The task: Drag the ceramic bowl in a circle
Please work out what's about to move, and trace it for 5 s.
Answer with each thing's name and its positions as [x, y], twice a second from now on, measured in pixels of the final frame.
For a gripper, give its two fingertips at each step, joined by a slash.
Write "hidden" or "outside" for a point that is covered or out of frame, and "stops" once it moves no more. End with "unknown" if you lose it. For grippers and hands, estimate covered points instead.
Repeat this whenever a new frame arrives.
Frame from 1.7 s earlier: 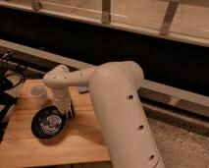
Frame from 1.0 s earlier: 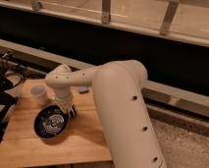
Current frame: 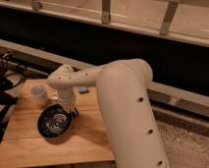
black ceramic bowl: [55, 122] [58, 122] [62, 121] [65, 121] [69, 121] [72, 120] [76, 120] [78, 119] [79, 118] [80, 117] [80, 116]
robot's right gripper: [67, 113]/[72, 110] [70, 112]/[75, 110] [86, 116]/[92, 114] [92, 118]/[94, 117] [93, 114]/[97, 113] [88, 114]/[94, 112] [90, 113]/[92, 113] [97, 115]/[100, 114] [111, 119]/[113, 119] [108, 115]/[111, 114] [107, 109]/[110, 108]

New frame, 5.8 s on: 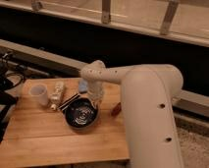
robot's right gripper: [96, 108]/[98, 107] [92, 109]/[98, 107] [89, 112]/[99, 108] [92, 111]/[96, 109] [94, 111]/[96, 110] [88, 112]/[101, 108] [84, 112]/[103, 105] [83, 111]/[103, 104] [83, 113]/[102, 106] [82, 113]/[101, 106] [81, 113]/[100, 106]

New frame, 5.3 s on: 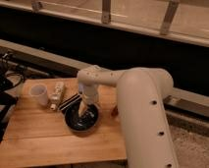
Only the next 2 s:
black ceramic bowl: [82, 117] [80, 118] [78, 119] [87, 110] [95, 101]
robot's right gripper: [81, 116]/[99, 109] [86, 118]/[97, 114] [92, 115]/[94, 114] [99, 104]/[100, 104] [107, 97]/[108, 97]

